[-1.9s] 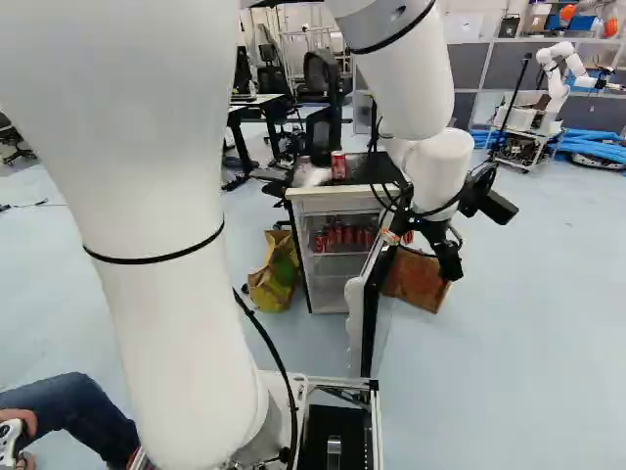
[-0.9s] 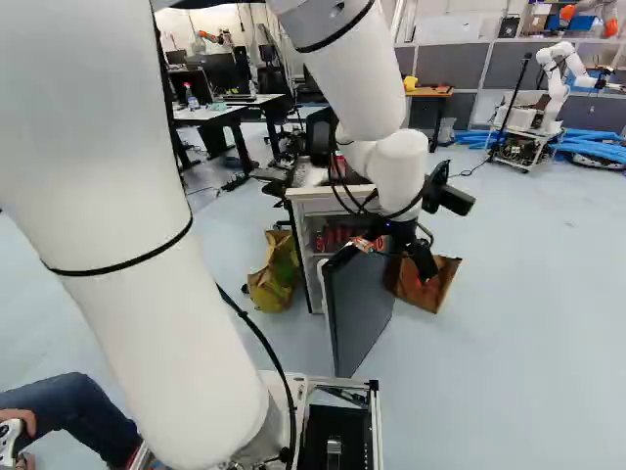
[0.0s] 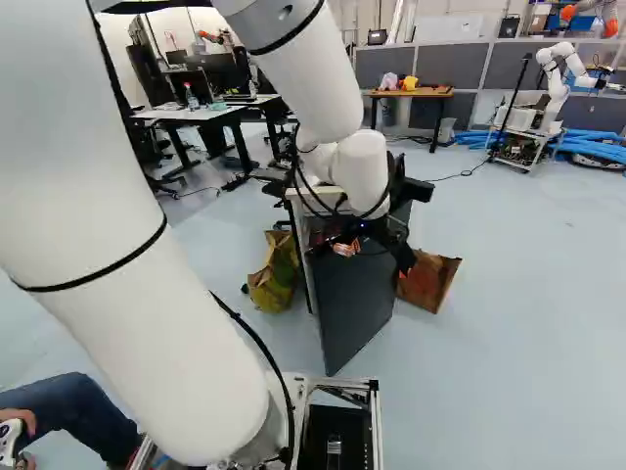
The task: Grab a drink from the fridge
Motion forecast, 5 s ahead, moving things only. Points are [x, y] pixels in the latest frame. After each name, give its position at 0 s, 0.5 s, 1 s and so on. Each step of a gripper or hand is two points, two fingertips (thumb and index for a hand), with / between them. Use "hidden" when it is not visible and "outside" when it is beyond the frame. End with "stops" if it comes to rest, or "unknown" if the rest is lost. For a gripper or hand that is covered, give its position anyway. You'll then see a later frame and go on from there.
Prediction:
black mini fridge door: [355, 287] [352, 283] [350, 278] [349, 272] [347, 267] [347, 265] [347, 263] [347, 261] stops
robot gripper: [356, 245]/[402, 277] [344, 241]/[393, 265] [335, 235]/[384, 250] [327, 227]/[375, 233] [318, 222]/[365, 224] [313, 218]/[359, 219] [311, 216]/[357, 217] [310, 214]/[356, 215] [308, 213]/[354, 214] stops

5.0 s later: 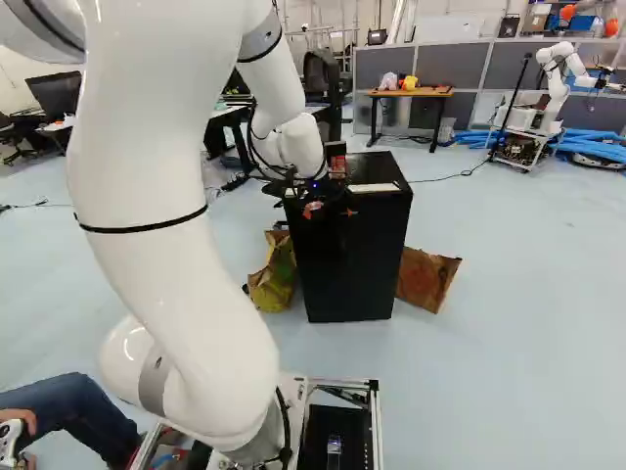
robot gripper: [306, 212]/[350, 212] [306, 211]/[350, 211] [306, 210]/[350, 211] [306, 210]/[350, 211] [306, 210]/[350, 211] [305, 211]/[348, 214] [305, 211]/[348, 214] [304, 211]/[347, 213] [303, 207]/[348, 210] [305, 198]/[349, 201] [311, 180]/[351, 183]

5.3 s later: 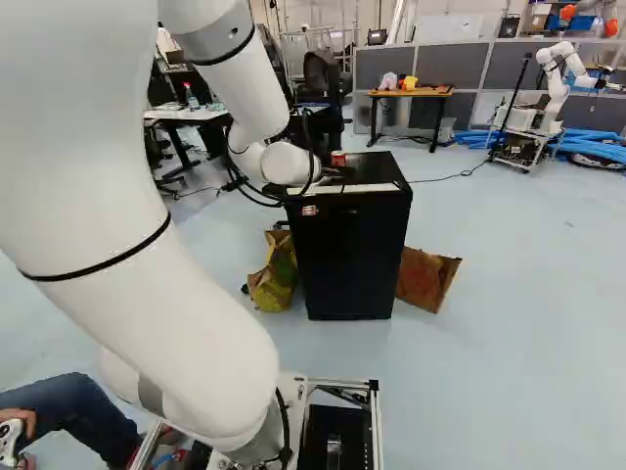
robot gripper: [315, 170]/[353, 173] [317, 164]/[354, 166] [319, 164]/[356, 165] [323, 165]/[359, 167] [325, 165]/[360, 167] [328, 165]/[360, 165] [330, 163]/[357, 162] [332, 160]/[354, 159] [333, 158]/[351, 157] stops
human hand: [5, 427]/[28, 438] [5, 427]/[28, 438] [5, 427]/[28, 438] [5, 427]/[28, 438] [5, 427]/[28, 438] [5, 427]/[28, 438] [5, 427]/[29, 438] [5, 428]/[31, 438] [7, 431]/[33, 440] [12, 438]/[36, 443] [17, 445]/[39, 446]

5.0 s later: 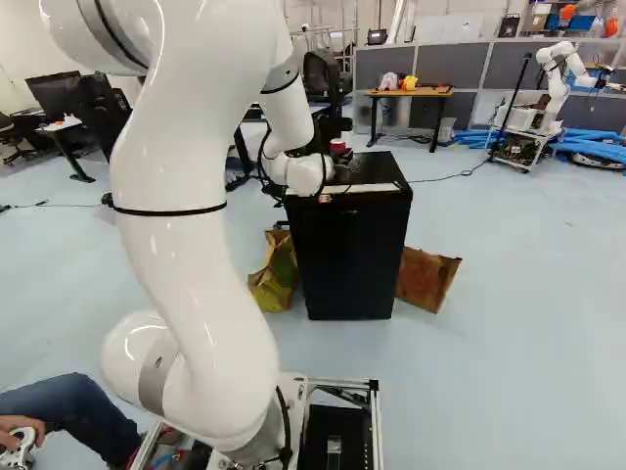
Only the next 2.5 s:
red soda can: [338, 154] [330, 159] [315, 168] [300, 186] [294, 198] [288, 209]
robot gripper: [330, 156]/[348, 155] [321, 161]/[340, 160] [305, 171]/[327, 170] [290, 188]/[312, 186] [283, 200]/[306, 198] [276, 212]/[300, 209]

